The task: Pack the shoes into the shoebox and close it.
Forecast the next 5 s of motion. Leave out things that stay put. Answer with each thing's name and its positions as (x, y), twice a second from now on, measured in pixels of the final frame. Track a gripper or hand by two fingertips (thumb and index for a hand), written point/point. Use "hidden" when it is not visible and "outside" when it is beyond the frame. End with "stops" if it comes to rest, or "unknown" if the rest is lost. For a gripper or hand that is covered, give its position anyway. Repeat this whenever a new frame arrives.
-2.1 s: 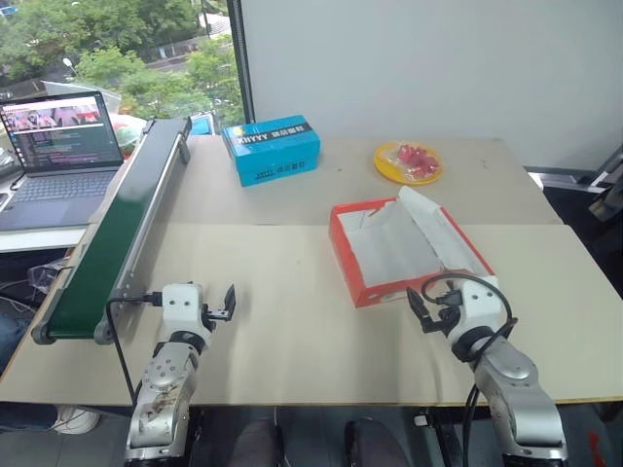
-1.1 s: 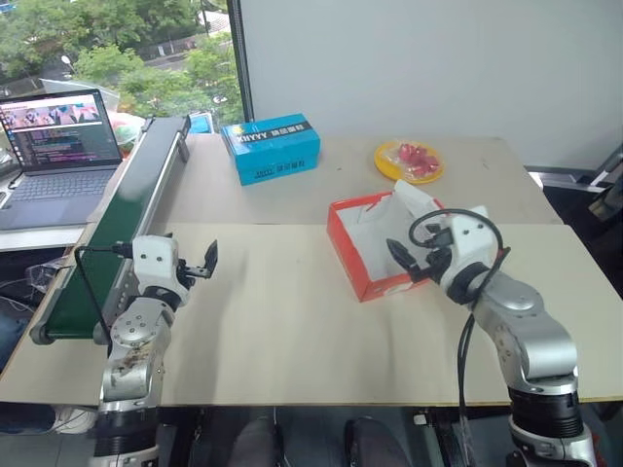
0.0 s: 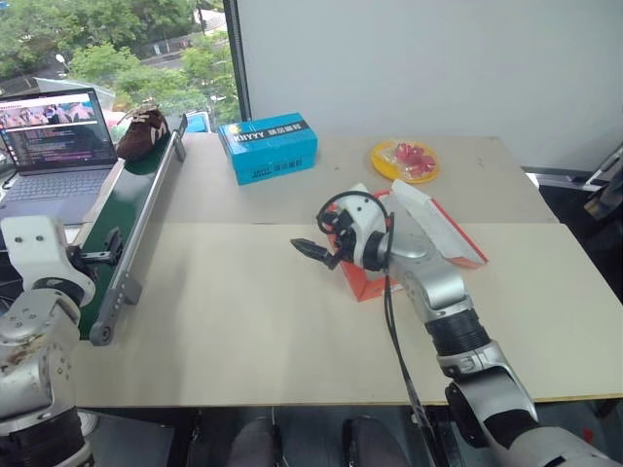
brown shoe with white laces: (143, 134) (128, 159) (110, 187) (99, 215) (108, 224) (182, 172) (256, 141) (307, 145) (357, 150) (379, 170) (387, 207)
left gripper: (56, 227)/(117, 228) (29, 223)/(92, 224) (44, 211)/(100, 213) (58, 214)/(102, 220) (80, 220)/(113, 231) (156, 171)/(183, 182) (212, 149)/(238, 159) (233, 167)/(257, 175) (255, 185)/(276, 191) (254, 209)/(275, 218) (269, 230)/(288, 242)
right gripper: (290, 240)/(317, 216) (275, 243)/(302, 217) (280, 242)/(308, 217) (285, 241)/(313, 216) (286, 239)/(314, 215) (309, 190)/(328, 180) (334, 155)/(345, 151) (348, 149)/(359, 142) (362, 143)/(373, 133) (371, 158)/(381, 147) (370, 192)/(381, 180)

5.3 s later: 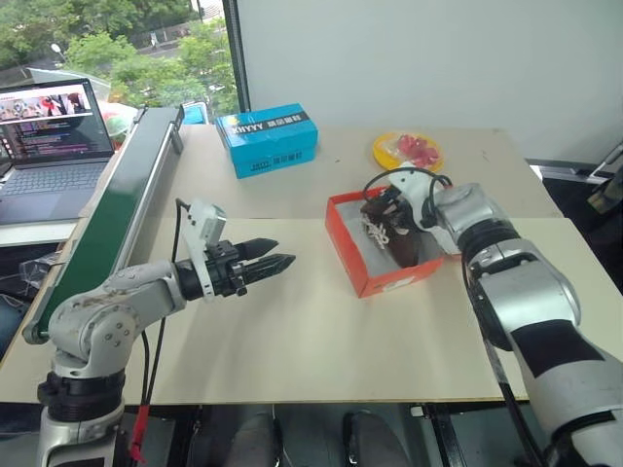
brown shoe with white laces: hidden hidden hidden hidden hidden hidden hidden (93, 77) (150, 117) (139, 139) (127, 168)
left gripper: (278, 242)/(296, 257) (247, 235)/(272, 247) (207, 226)/(241, 235) (146, 220)/(192, 224) (121, 234)/(170, 236) (109, 234)/(162, 234) (95, 240)/(150, 240) (93, 242)/(148, 242) (110, 233)/(162, 234) (84, 240)/(137, 242) (72, 225)/(126, 226)
right gripper: (369, 212)/(382, 199) (352, 221)/(371, 201) (331, 227)/(352, 204) (315, 228)/(338, 202) (298, 243)/(322, 218) (296, 241)/(320, 217) (304, 242)/(330, 219) (304, 243)/(328, 220) (299, 241)/(323, 218) (286, 241)/(310, 215) (281, 244)/(306, 216)
human hand: outside outside outside outside outside outside outside (77, 43)/(98, 62) (92, 54)/(77, 78) outside outside

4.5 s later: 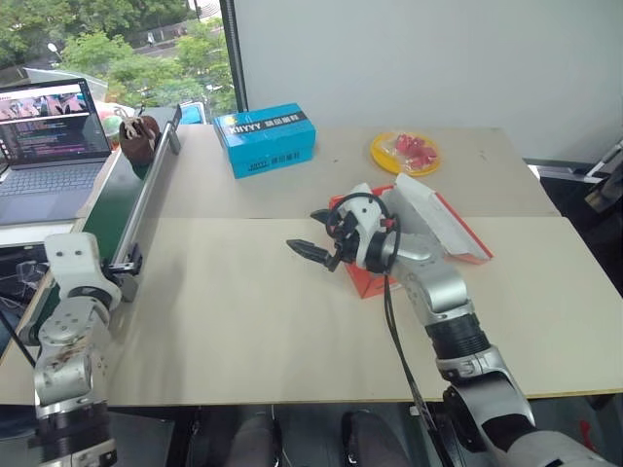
brown shoe with white laces: (139, 139) (127, 168) (111, 201) (103, 221) (171, 165) (320, 172) (332, 172) (344, 171) (354, 186) (374, 226) (378, 240)
left gripper: (84, 240)/(137, 242) (72, 225)/(126, 226) (78, 228)/(131, 229) (85, 233)/(125, 238) (152, 180)/(185, 188) (293, 185)/(324, 197) (297, 189)/(331, 202) (301, 194)/(338, 207) (277, 204)/(312, 224) (259, 230)/(291, 254) (259, 241)/(291, 267)
right gripper: (286, 241)/(310, 215) (281, 244)/(306, 216) (285, 242)/(309, 214) (287, 241)/(311, 213) (300, 213)/(328, 200) (344, 162)/(352, 155) (348, 152)/(358, 145) (352, 141)/(363, 135) (349, 154)/(361, 147) (359, 196)/(371, 189) (355, 218)/(367, 209)

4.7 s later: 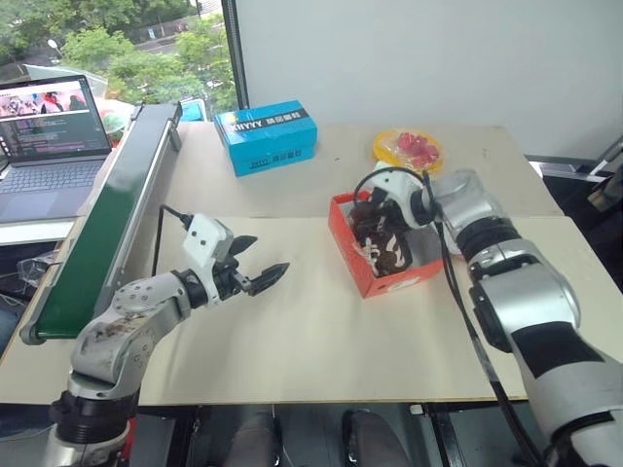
brown shoe with white laces: (380, 238) (377, 241) (374, 244) (368, 239) (374, 239) (376, 239) (373, 239) (362, 238) (354, 243) hidden hidden
red shoebox with hinged lid: (402, 239) (402, 239) (402, 239) (398, 238) (404, 239) (404, 239) (402, 237) (391, 226) (371, 236) (370, 243) (369, 249)
left gripper: (258, 237)/(290, 263) (260, 243)/(292, 270) (263, 249)/(293, 277) (278, 243)/(305, 274) (298, 224)/(320, 258) (305, 212)/(327, 247) (297, 214)/(320, 249) (294, 217)/(317, 252) (289, 220)/(312, 255) (278, 226)/(303, 258) (266, 232)/(294, 262)
right gripper: (359, 215)/(371, 206) (351, 220)/(365, 211) (344, 226)/(359, 215) (363, 196)/(384, 171) (431, 263)/(453, 245) (446, 277)/(464, 258) (434, 267)/(456, 250) (424, 240)/(449, 223) (393, 212)/(429, 210) (362, 225)/(392, 218) (331, 238)/(354, 226)

